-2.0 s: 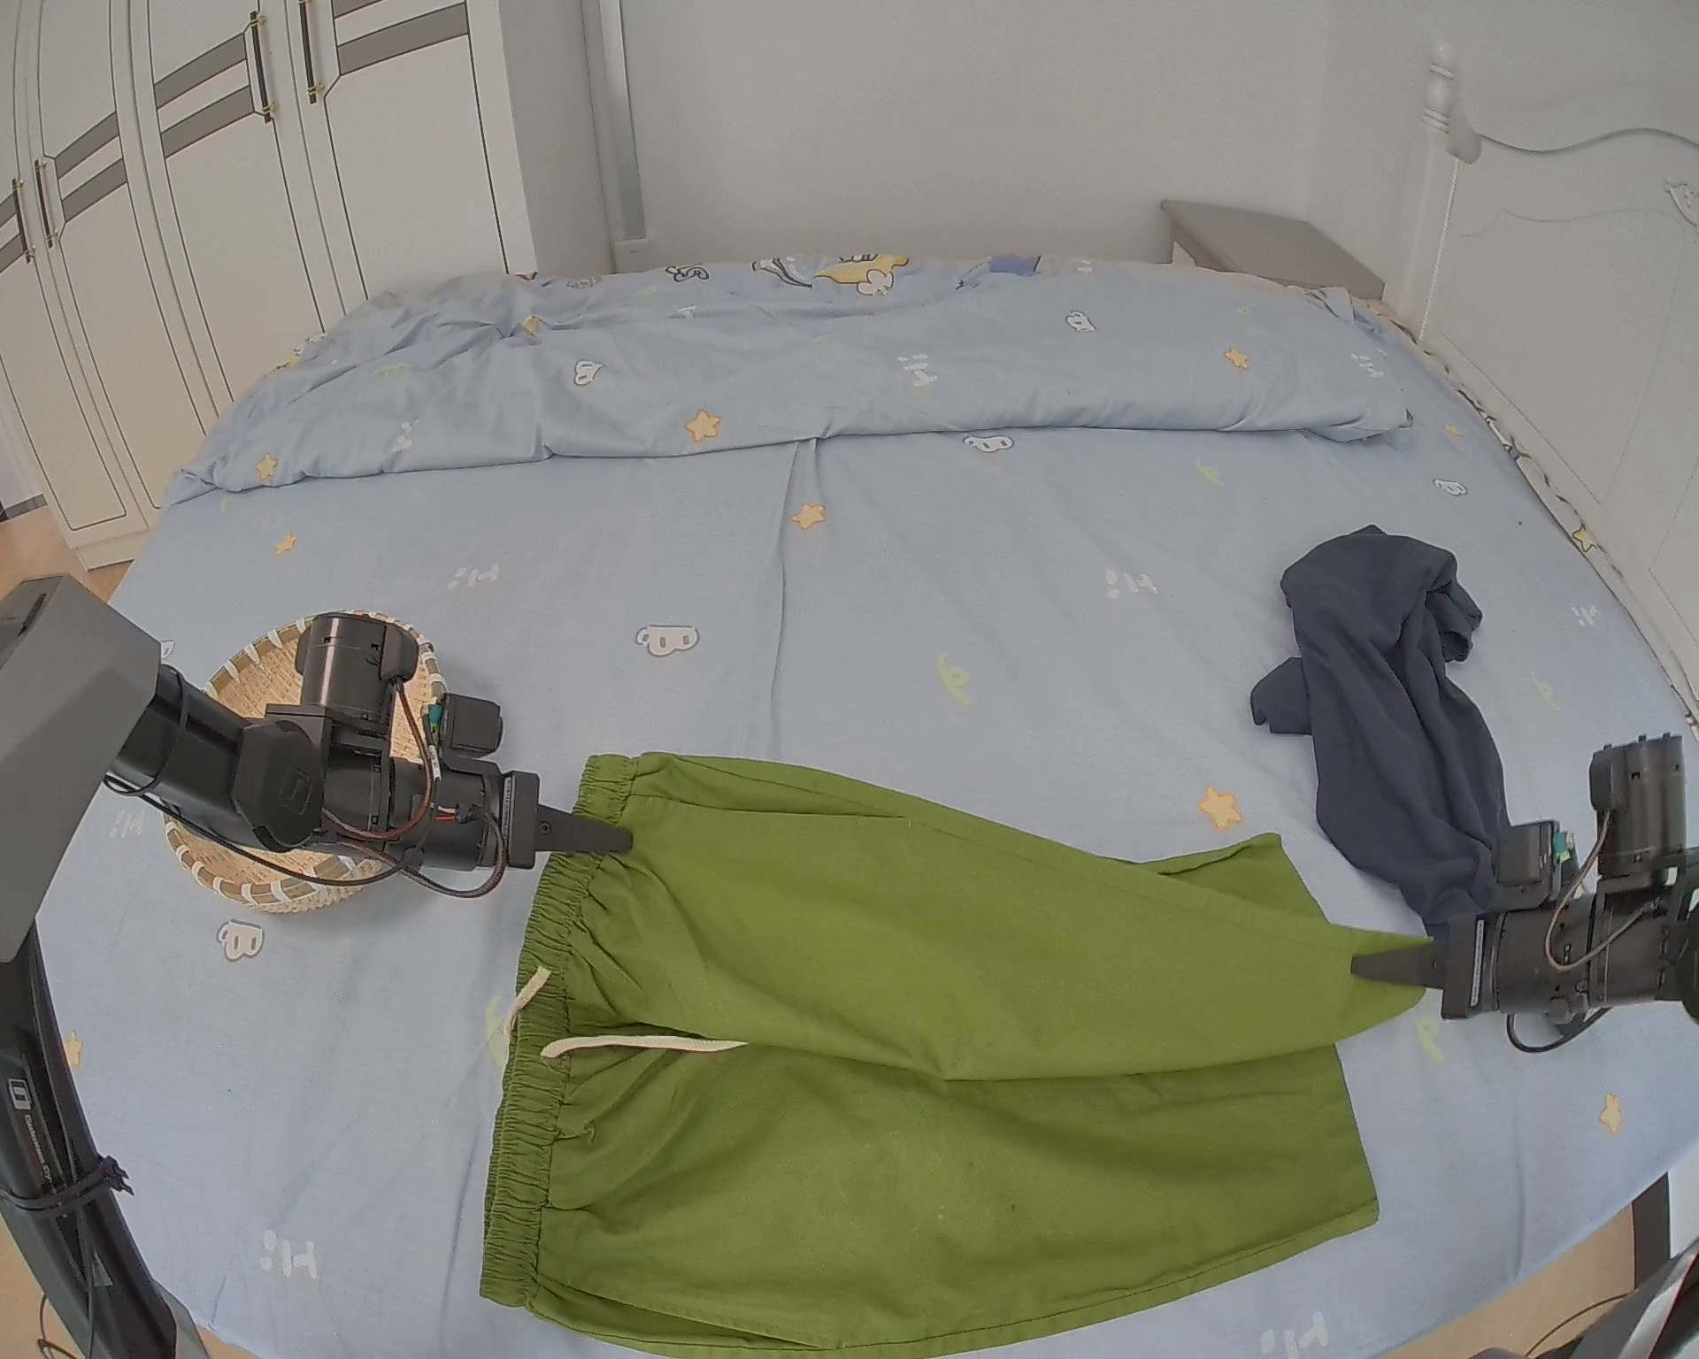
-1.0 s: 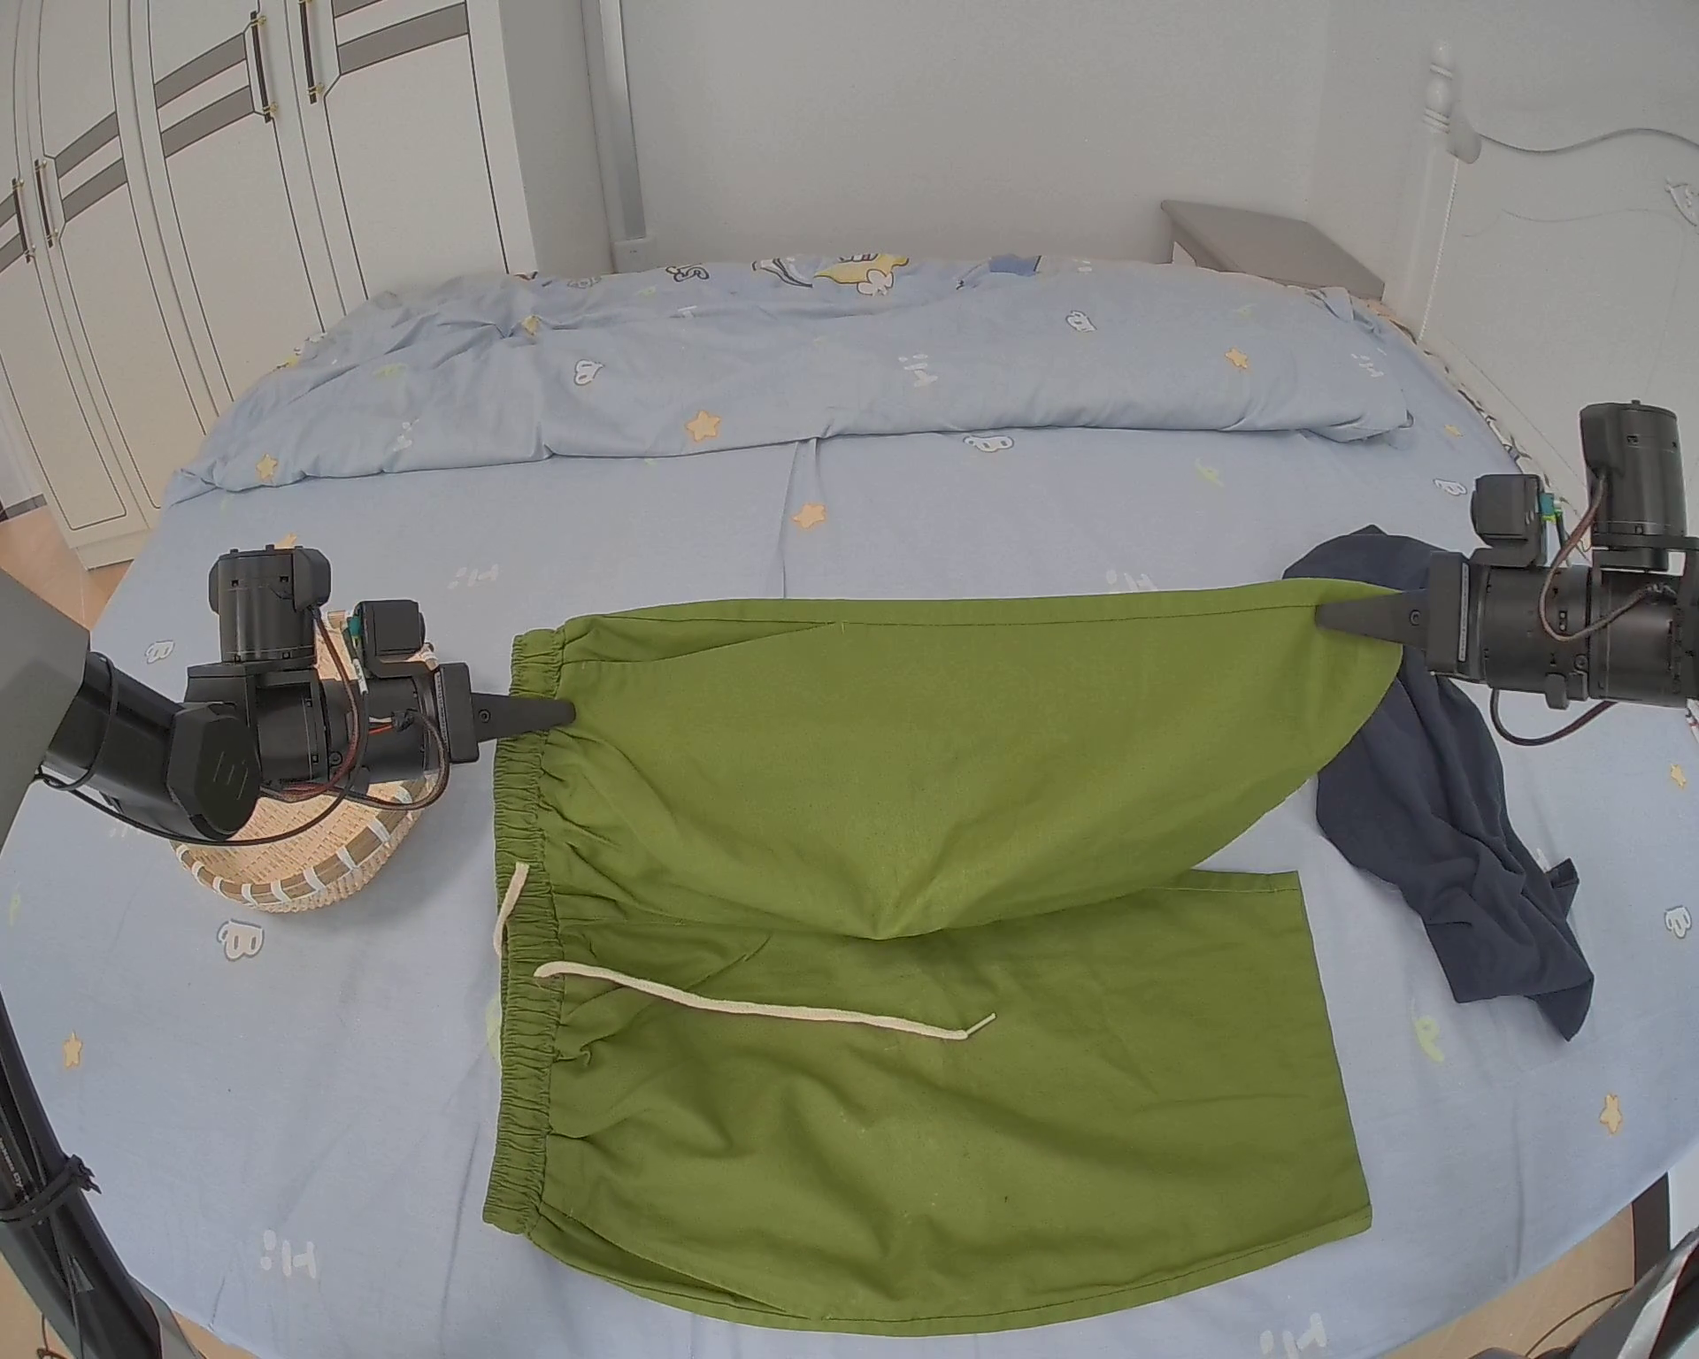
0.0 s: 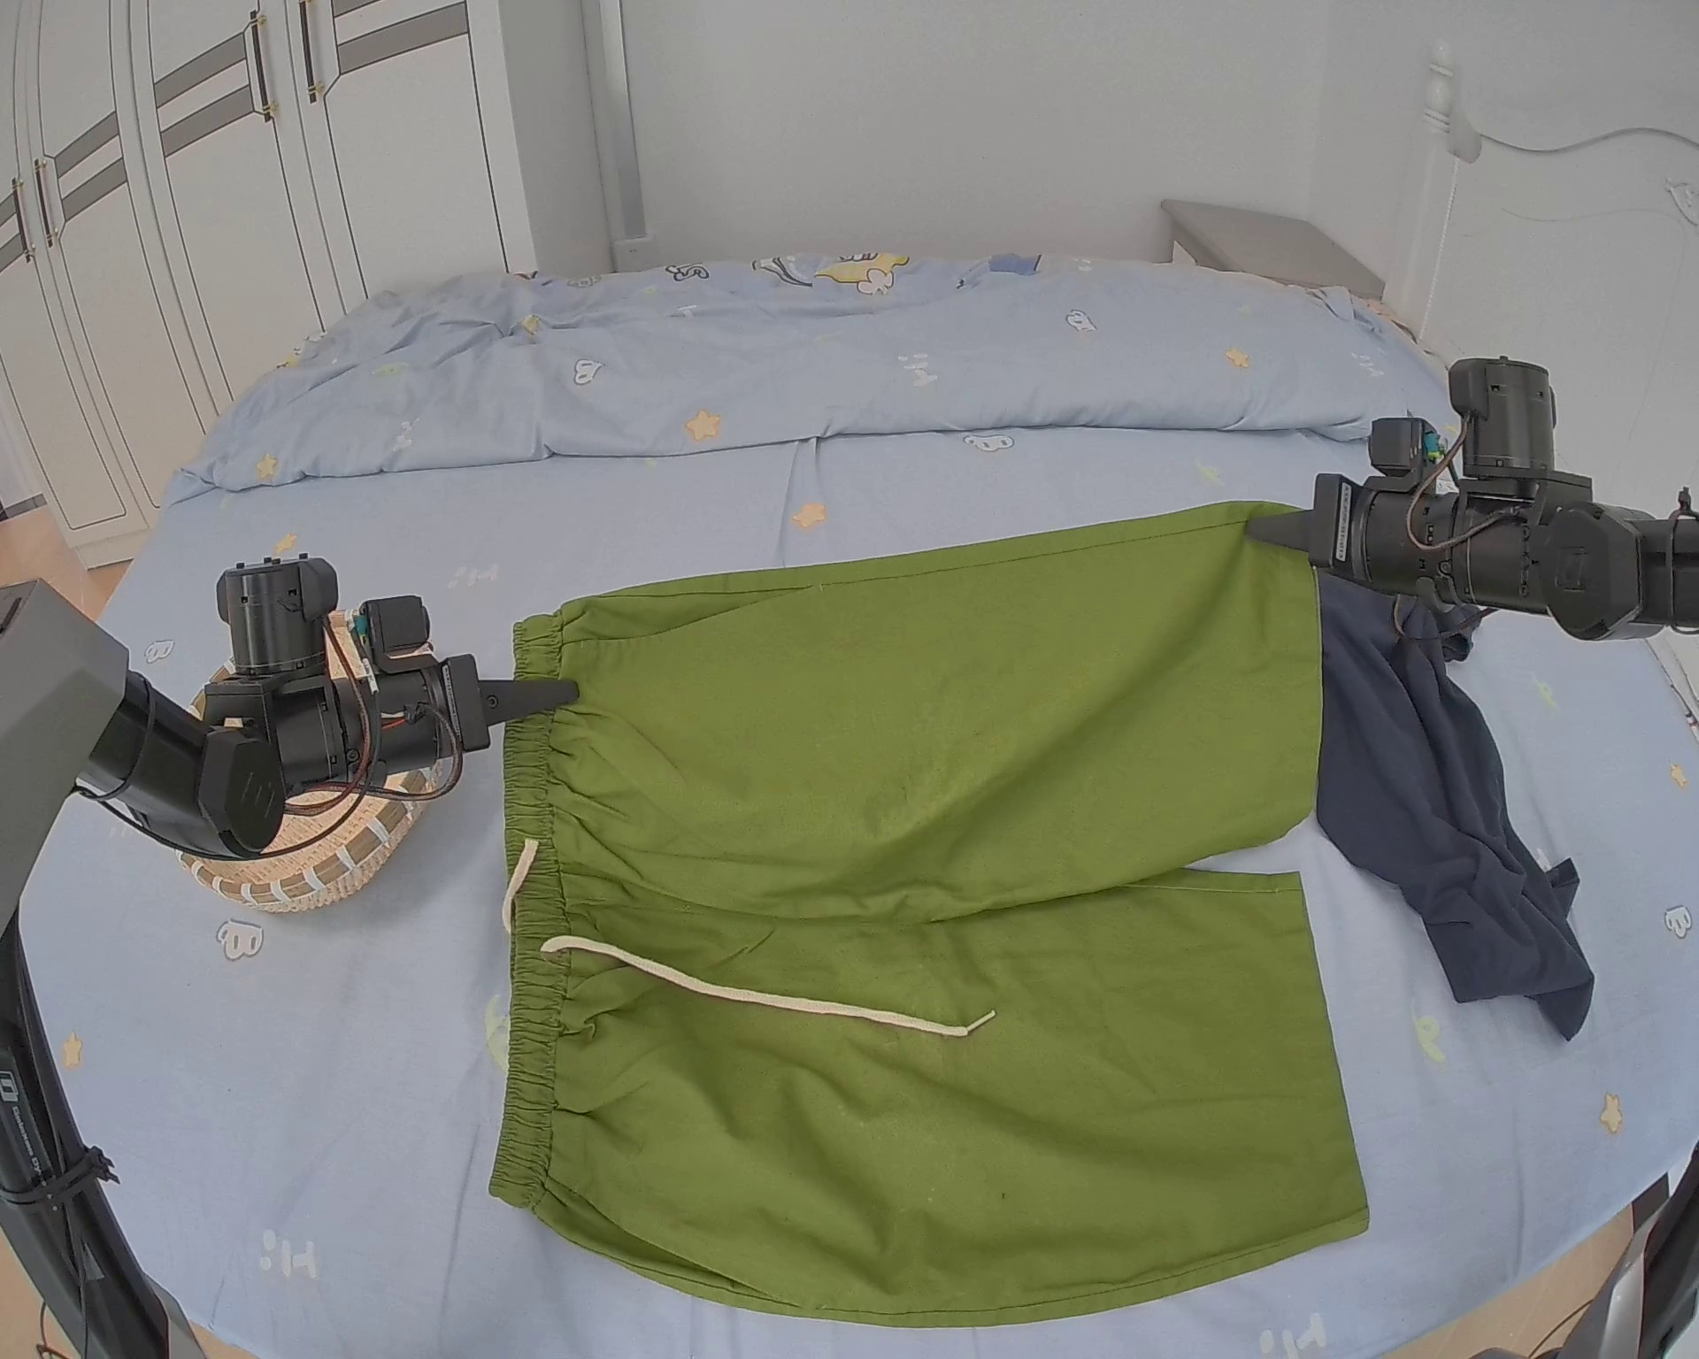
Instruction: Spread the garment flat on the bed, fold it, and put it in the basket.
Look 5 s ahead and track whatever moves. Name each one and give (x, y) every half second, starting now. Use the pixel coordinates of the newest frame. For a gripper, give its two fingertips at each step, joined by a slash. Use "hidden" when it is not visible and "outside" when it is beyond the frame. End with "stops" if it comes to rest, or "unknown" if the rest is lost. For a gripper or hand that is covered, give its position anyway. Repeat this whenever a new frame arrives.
green shorts: (924, 921) (924, 929) (925, 952) (926, 969) stops
robot's left gripper: (557, 679)/(562, 678) (568, 680)/(572, 678) (576, 692)/(581, 690) (541, 702)/(597, 680) (538, 672)/(596, 650) (507, 713)/(569, 692) (488, 995)/(558, 1010) (480, 1077)/(552, 1118) (524, 1128)/(593, 1168) (560, 1111)/(604, 1135) (561, 1138)/(567, 1141)
robot's right gripper: (1241, 542)/(1246, 543) (1212, 573)/(1217, 574) (1192, 582)/(1198, 583) (1128, 620)/(1214, 645) (1196, 571)/(1281, 609) (1281, 782)/(1362, 815) (1307, 1032)/(1375, 1035) (1332, 1066)/(1395, 1059) (1342, 1068)/(1404, 1062) (1349, 1074)/(1411, 1070) (1317, 1132)/(1389, 1110)

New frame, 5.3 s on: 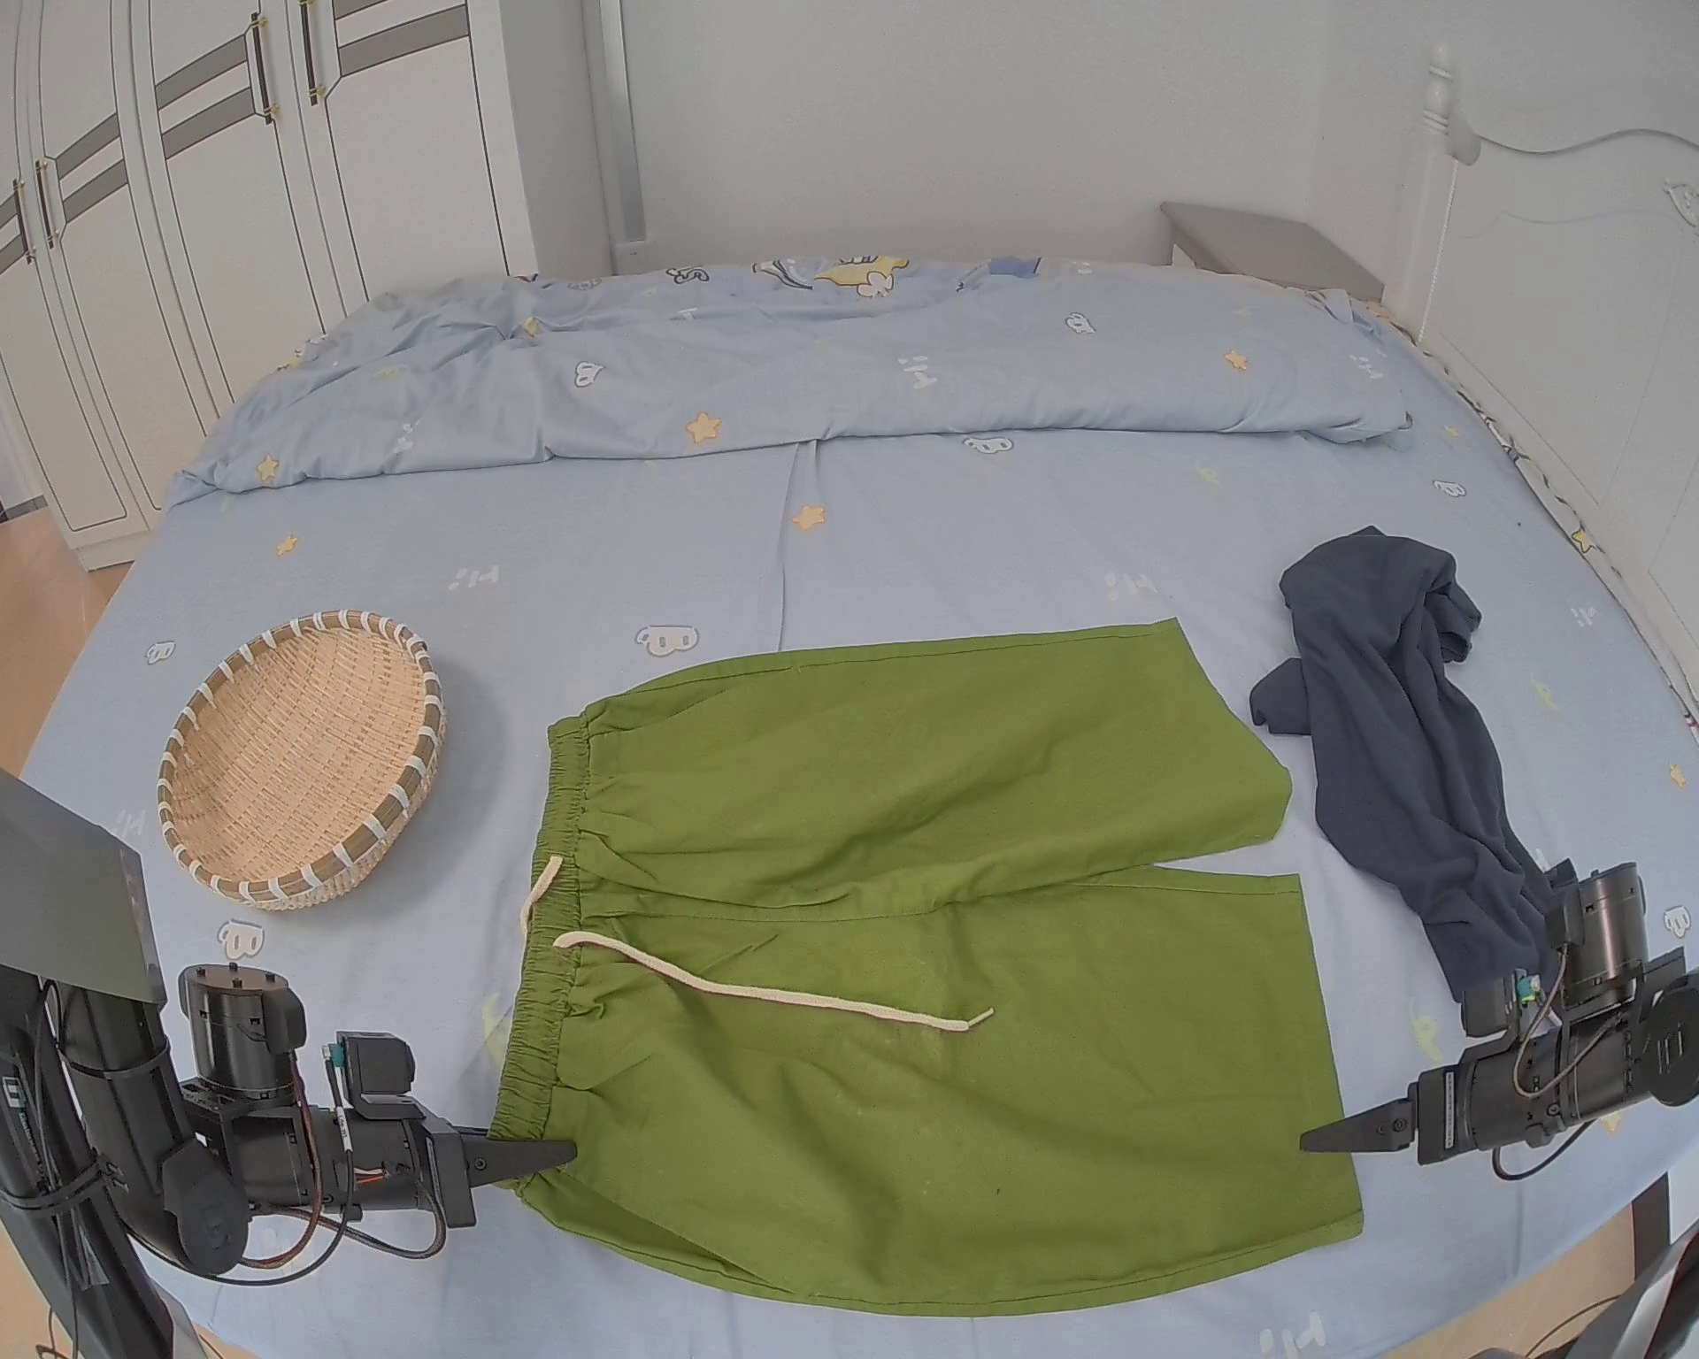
green shorts: (924, 969) (924, 969) (925, 971) (929, 983) (930, 1001) (923, 984) (920, 921) (922, 867) (925, 813) (926, 776) (925, 768)
robot's left gripper: (556, 1134)/(562, 1137) (557, 1130)/(562, 1134) (557, 1131)/(562, 1134) (554, 1142)/(560, 1145) (526, 1206)/(532, 1208) (497, 1167)/(503, 1168) (526, 966)/(530, 963) (531, 747)/(534, 743) (534, 689)/(538, 684) (547, 689)/(551, 683) (558, 690)/(562, 685)
robot's right gripper: (1295, 1148)/(1368, 1130) (1261, 1216)/(1333, 1191) (1261, 1226)/(1298, 1212) (1284, 1244)/(1289, 1243) (1312, 1288)/(1316, 1285) (1332, 1203)/(1336, 1202) (1370, 885)/(1373, 885) (1318, 630)/(1321, 633) (1252, 585)/(1256, 587) (1232, 553)/(1236, 556) (1209, 541)/(1213, 543)

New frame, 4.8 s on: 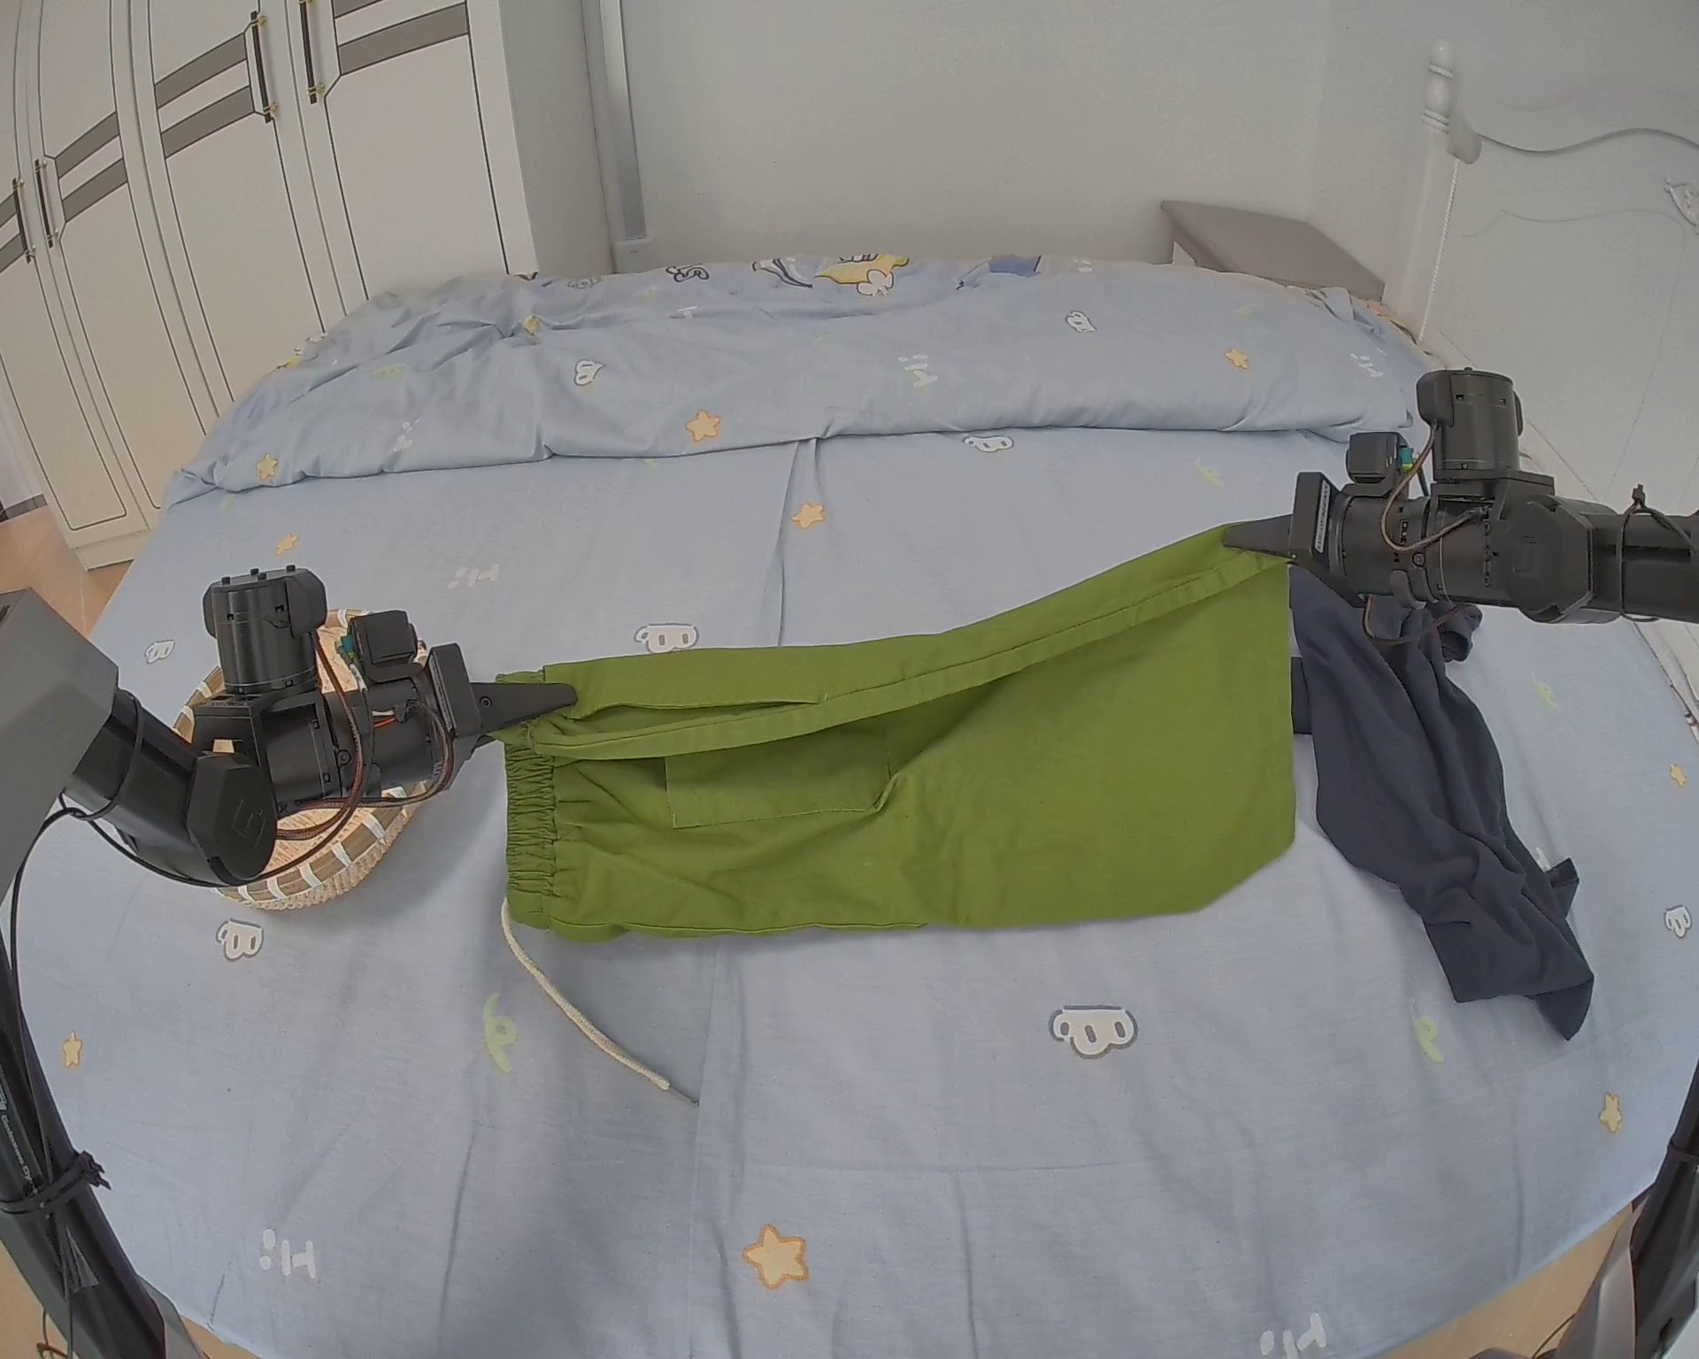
green shorts: (926, 770) (924, 764) (908, 796) (902, 779) (900, 772) (900, 772) (900, 772) (897, 773) (891, 775) stops
robot's left gripper: (556, 688)/(560, 683) (556, 699)/(560, 694) (550, 718)/(581, 684) (540, 717)/(590, 655) (503, 787)/(561, 749) (514, 843)/(576, 820) (548, 838)/(610, 815) (576, 842)/(626, 813) (586, 825)/(592, 819) stops
robot's right gripper: (1220, 550)/(1225, 553) (1194, 540)/(1198, 543) (1148, 651)/(1192, 677) (1136, 683)/(1212, 731) (1189, 586)/(1254, 646) (1244, 588)/(1300, 654) (1262, 581)/(1315, 648) (1286, 634)/(1337, 693) (1249, 730)/(1303, 780) (1198, 761)/(1256, 808) (1170, 772)/(1220, 813)

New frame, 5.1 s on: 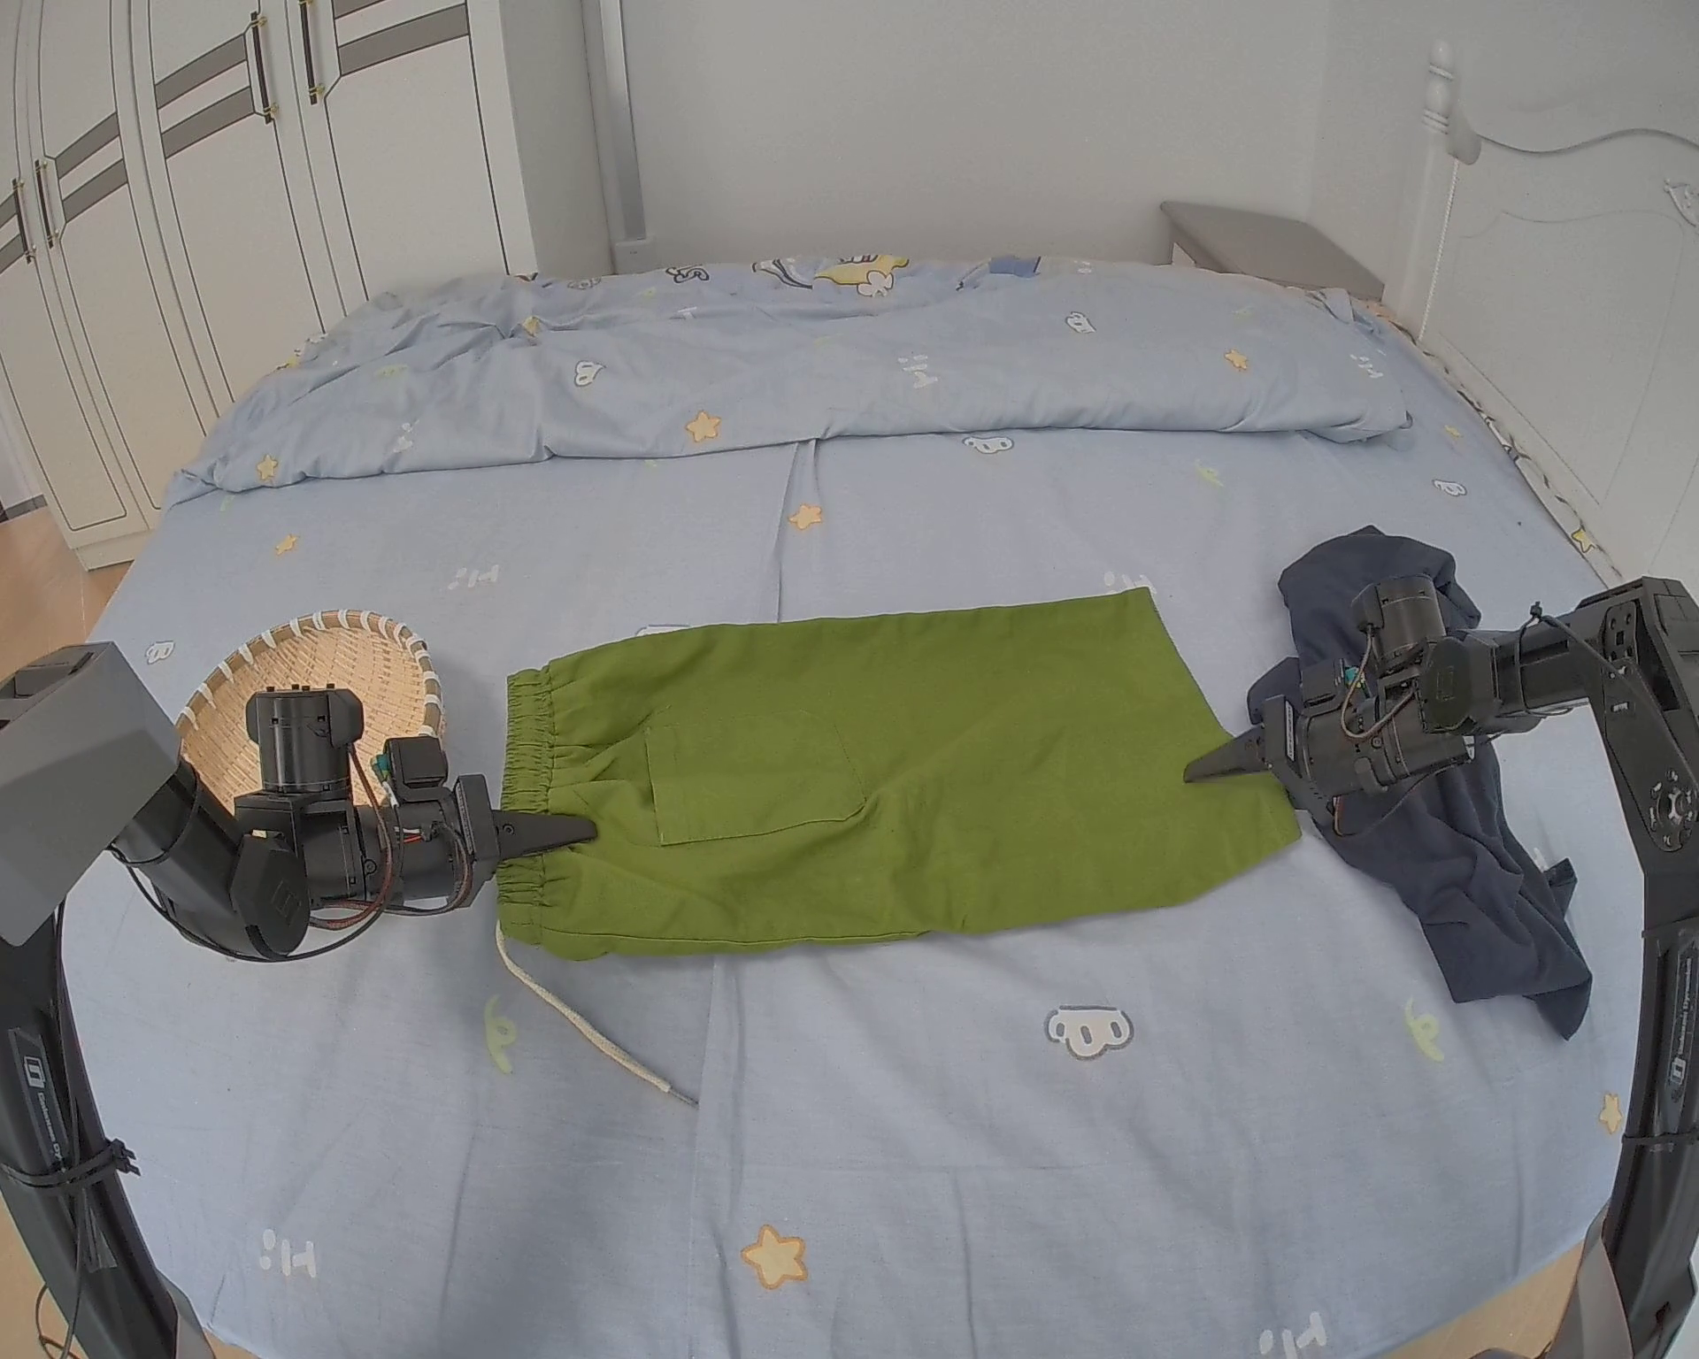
green shorts: (884, 778) (888, 800) (889, 882) (865, 978) (865, 1013) (892, 1007) (919, 1001) (972, 1000) (1034, 1007) (1053, 1023) (1062, 1040)
robot's left gripper: (576, 824)/(581, 818) (568, 844)/(573, 836) (522, 870)/(527, 861) (480, 1009)/(485, 1004) (453, 1002)/(458, 997) (459, 904)/(470, 903) (643, 885)/(661, 893) (911, 849)/(937, 854) (1078, 908)/(1107, 914) (1103, 878)/(1221, 889) (1044, 909)/(1242, 906)
robot's right gripper: (1178, 788)/(1209, 814) (1207, 830)/(1211, 833) (1250, 929)/(1254, 932) (1274, 1050)/(1284, 1052) (1294, 1041)/(1348, 1051) (1352, 964)/(1402, 972) (1396, 914)/(1444, 923) (1409, 901)/(1456, 911) stops

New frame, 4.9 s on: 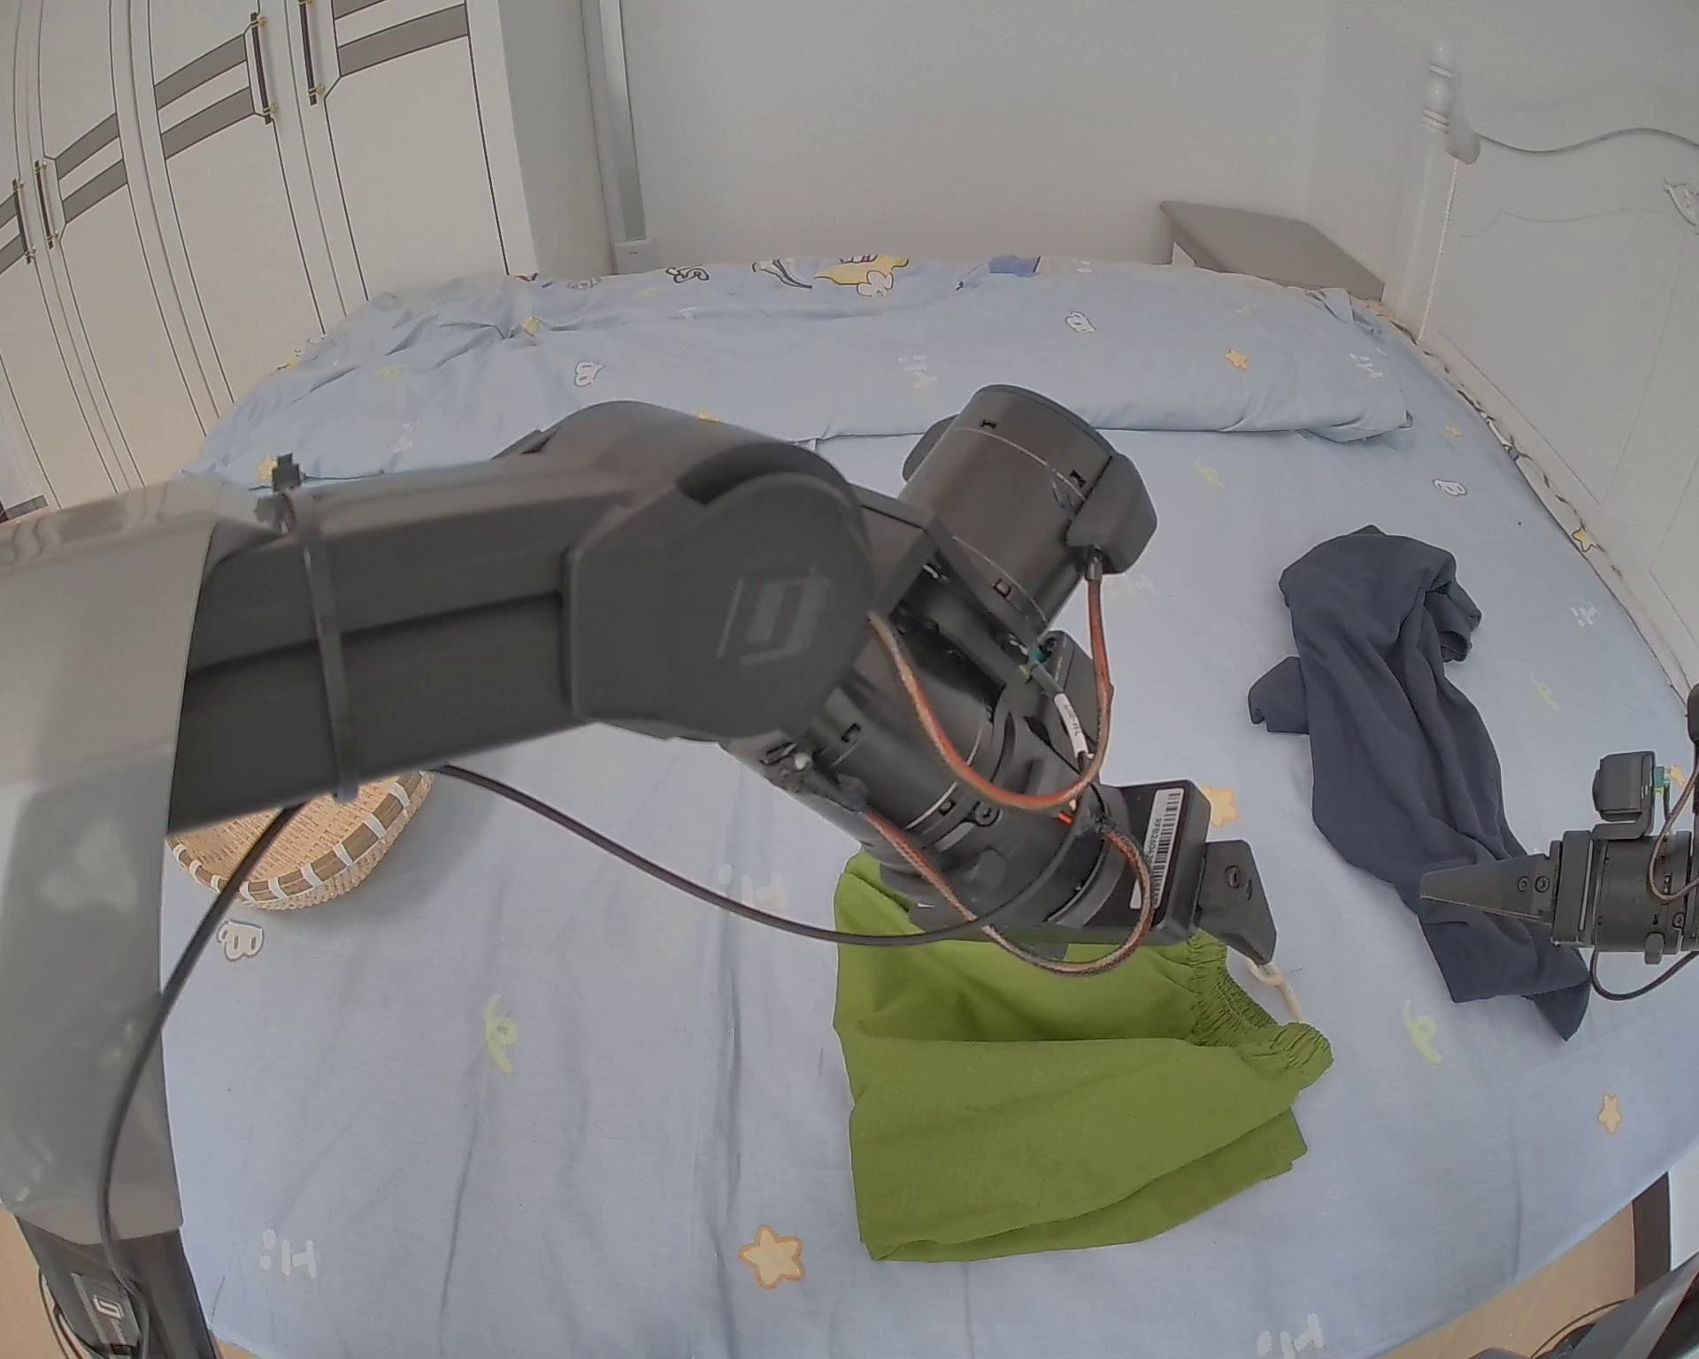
green shorts: (1062, 1040) (1062, 1040) (1062, 1040) (1062, 1040) (1063, 1040) (1069, 1040) (1070, 1040) (1071, 1040) (1063, 1036) (1031, 1008) (919, 949)
robot's left gripper: (1064, 926)/(1260, 927) (922, 868)/(1097, 847) (794, 919)/(911, 911) (801, 977)/(905, 979) (863, 968)/(961, 955) (913, 1011)/(1003, 992) (939, 1036)/(1022, 1026) (964, 1061)/(1053, 1045) (972, 1088)/(994, 1081) (932, 1005)/(939, 1004) (845, 948)/(852, 947)
robot's right gripper: (1417, 893)/(1464, 905) (1419, 892)/(1465, 904) (1384, 898)/(1426, 905) (1196, 954)/(1256, 939) (1157, 1121)/(1245, 1083) (1146, 1078)/(1240, 1041) (1265, 940)/(1335, 954) (1476, 799)/(1500, 852) (1493, 784)/(1515, 838) stops

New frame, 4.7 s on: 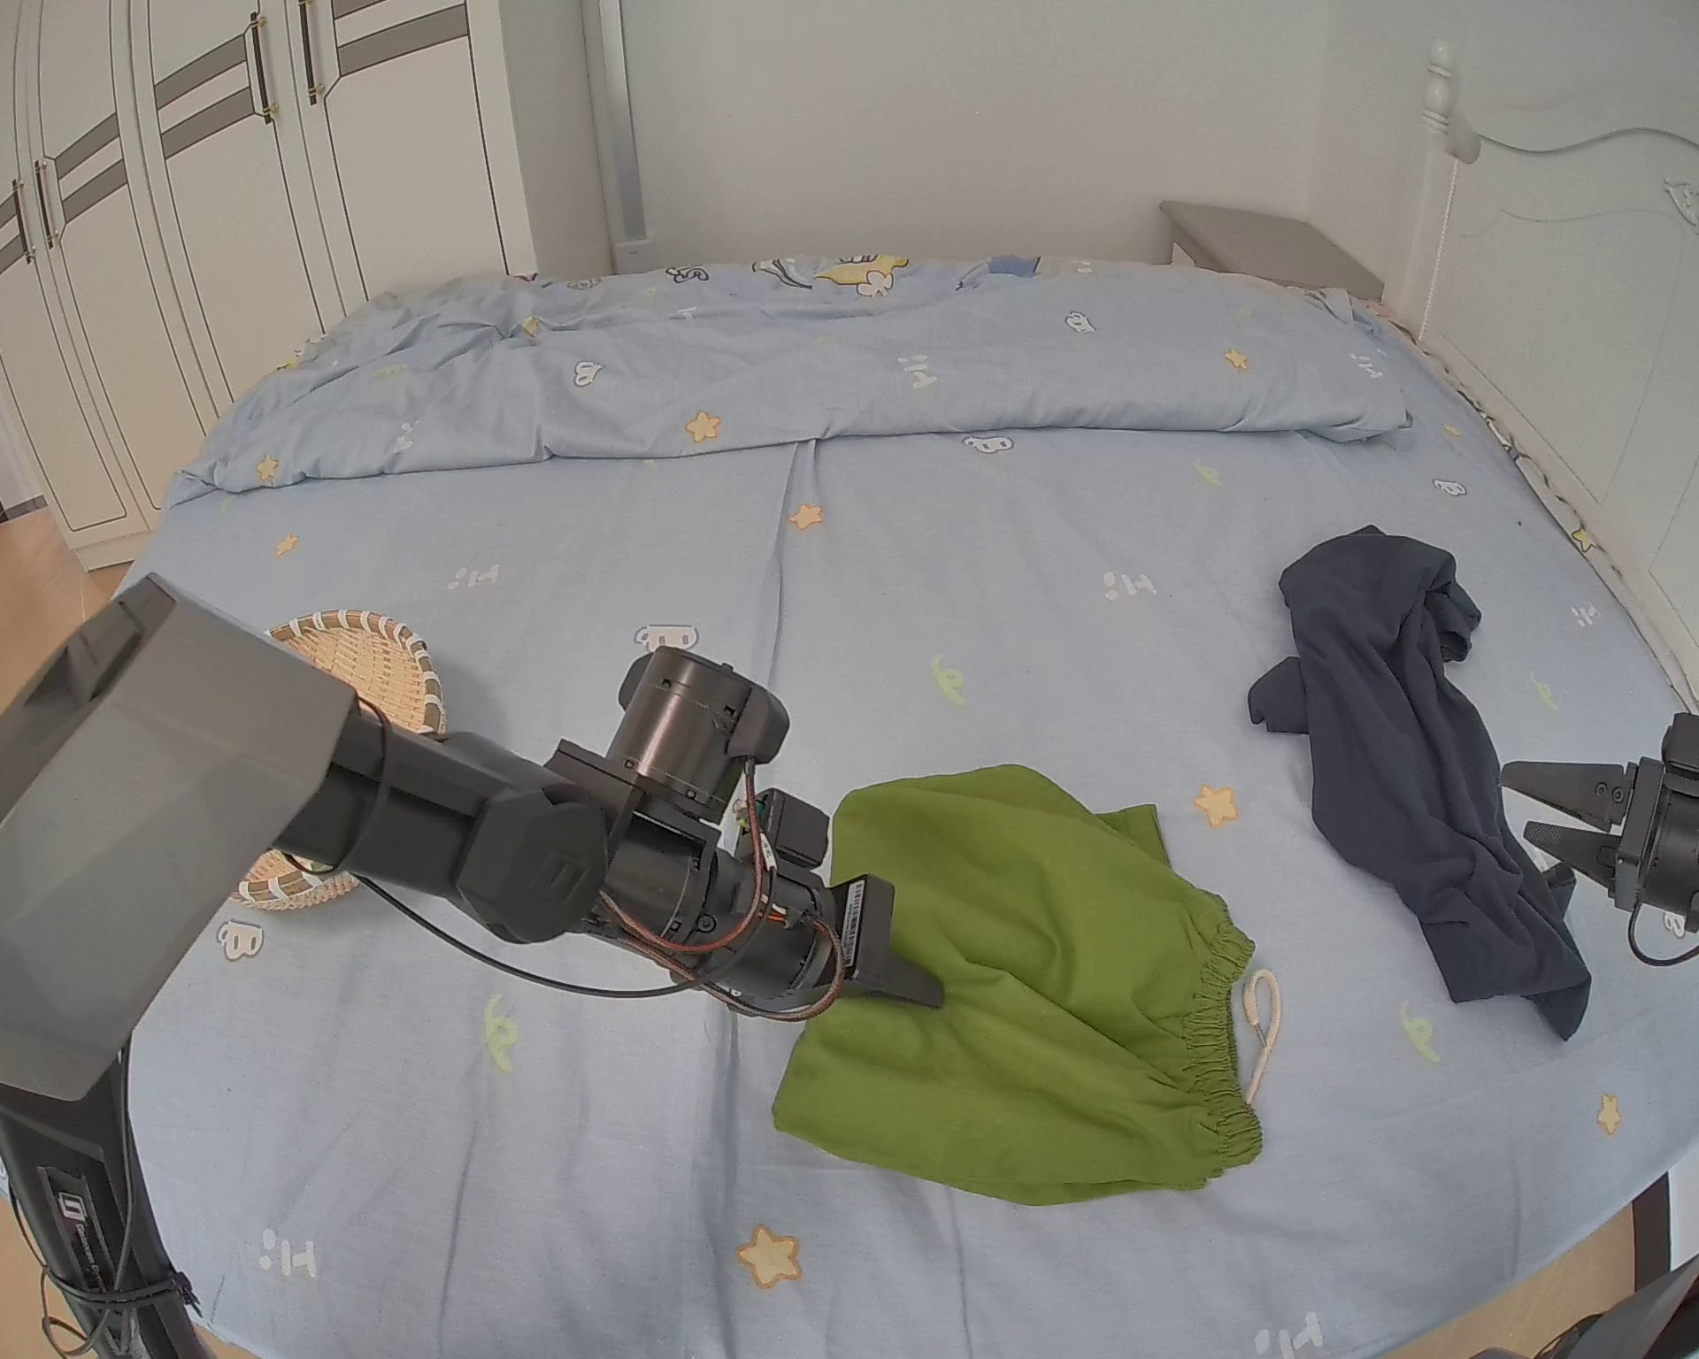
green shorts: (1014, 990) (855, 921) (746, 864) (710, 835) (708, 808) (711, 779) (675, 723) (613, 650) (549, 539) (425, 488) (414, 616)
round wicker basket: (303, 759) (303, 759) (303, 759) (303, 761) (340, 769) (387, 779) (406, 785) (406, 788) (406, 788) (406, 788) (409, 763)
robot's left gripper: (923, 981)/(930, 980) (769, 883)/(776, 882) (655, 806)/(661, 805) (644, 768)/(651, 767) (649, 758)/(655, 757) (700, 720)/(706, 721) (699, 576)/(705, 577) (587, 523)/(592, 525) (534, 397)/(539, 399) (406, 370)/(411, 372) (379, 524)/(383, 526)
robot's right gripper: (1494, 784)/(1517, 838) (1492, 789)/(1514, 842) (1477, 792)/(1500, 841) (1477, 794)/(1499, 843) (1476, 797)/(1499, 846) (1480, 794)/(1502, 842) (1501, 784)/(1511, 830) (1514, 783)/(1519, 825) (1520, 790)/(1523, 828) (1532, 792)/(1531, 827) (1533, 793)/(1531, 827)

